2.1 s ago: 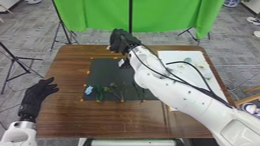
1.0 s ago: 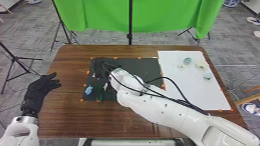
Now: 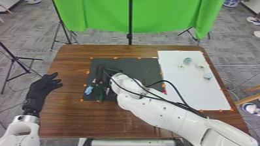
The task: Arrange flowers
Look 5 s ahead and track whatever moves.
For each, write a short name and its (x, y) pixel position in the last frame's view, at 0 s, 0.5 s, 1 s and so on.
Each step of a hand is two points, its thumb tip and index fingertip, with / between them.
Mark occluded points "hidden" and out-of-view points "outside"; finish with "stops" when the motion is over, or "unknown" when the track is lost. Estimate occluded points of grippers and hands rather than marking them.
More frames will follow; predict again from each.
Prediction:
pale blue flower head: (208, 76) (208, 76) (208, 76) (208, 76) (208, 76) hidden hidden hidden (108, 72) (107, 77) (107, 83)
left hand: (61, 81)/(63, 85) (61, 81)/(63, 86) (56, 83)/(59, 88) (53, 85)/(55, 90) (53, 86)/(55, 90) (53, 87)/(55, 91) (53, 87)/(55, 91) (54, 87)/(56, 92) (55, 88)/(58, 92) (57, 87)/(59, 91) (59, 86)/(62, 90)
right hand: (99, 82)/(96, 79) (99, 82)/(95, 79) (101, 59)/(102, 52) (171, 41)/(179, 37) (202, 65)/(211, 62) (202, 67)/(209, 64) (197, 62)/(202, 58) (166, 65)/(169, 60) (118, 73)/(117, 67) (108, 79)/(105, 74) (109, 83)/(105, 80)

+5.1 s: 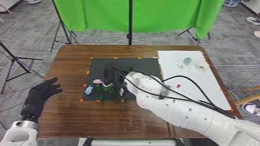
small cream flower head: (181, 66) (181, 66) hidden (181, 66) (181, 66) hidden (180, 67) (165, 62) (133, 62) (117, 74) (118, 81)
right hand: (110, 84)/(105, 81) (111, 84)/(105, 81) (136, 46)/(141, 38) (173, 62)/(179, 56) (175, 65)/(180, 61) (177, 68)/(181, 64) (177, 68)/(180, 64) (163, 63)/(164, 59) (134, 64)/(133, 60) (118, 75)/(116, 71) (120, 81)/(116, 78)

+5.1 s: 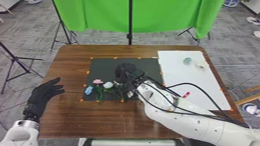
small cream flower head: (118, 82) (119, 84) (120, 86) stops
large white flower head: (200, 65) (200, 65) (200, 65) (200, 65) (200, 65) (200, 65) (200, 62) (199, 60) (180, 58) (148, 55) (137, 69)
right hand: (120, 83)/(116, 79) (121, 82)/(118, 78) (122, 81)/(119, 78) (125, 76)/(123, 71) (144, 55)/(148, 49) (186, 52)/(196, 43) (192, 56)/(199, 48) (199, 60)/(202, 54) (183, 60)/(183, 54) (153, 57)/(151, 51) (142, 70)/(139, 64)

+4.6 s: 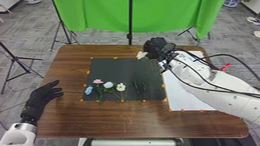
large white flower head: (142, 55) (136, 72) (135, 76) (137, 79) (139, 82) stops
round teal flower head: hidden (187, 61) (187, 61) (187, 61) (187, 61) hidden (187, 61) hidden (173, 63) (159, 77) (154, 86)
right hand: (147, 56)/(144, 51) (141, 73)/(138, 67) (139, 77)/(137, 71) (141, 76)/(138, 70) (151, 64)/(150, 55) (169, 53)/(174, 43) (180, 61)/(186, 56) (182, 63)/(183, 59) (175, 66)/(172, 62) (162, 80)/(159, 75) (156, 89)/(153, 83)

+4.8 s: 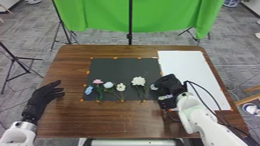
left hand: (63, 89)/(65, 94) (63, 89)/(65, 93) (63, 89)/(65, 94) (62, 87)/(64, 92) (59, 82)/(61, 85) (59, 80)/(61, 84) (61, 78)/(63, 81) (61, 75)/(63, 77) (60, 75)/(62, 78) (59, 74)/(61, 76) (60, 73)/(62, 75)
right hand: (156, 90)/(154, 85) (155, 88)/(152, 81) (155, 88)/(152, 79) (174, 70)/(174, 59) (190, 68)/(194, 60) (188, 76)/(193, 69) (188, 69)/(192, 62) (189, 61)/(190, 57) (185, 65)/(188, 60) (182, 70)/(184, 64) (184, 66)/(191, 60)

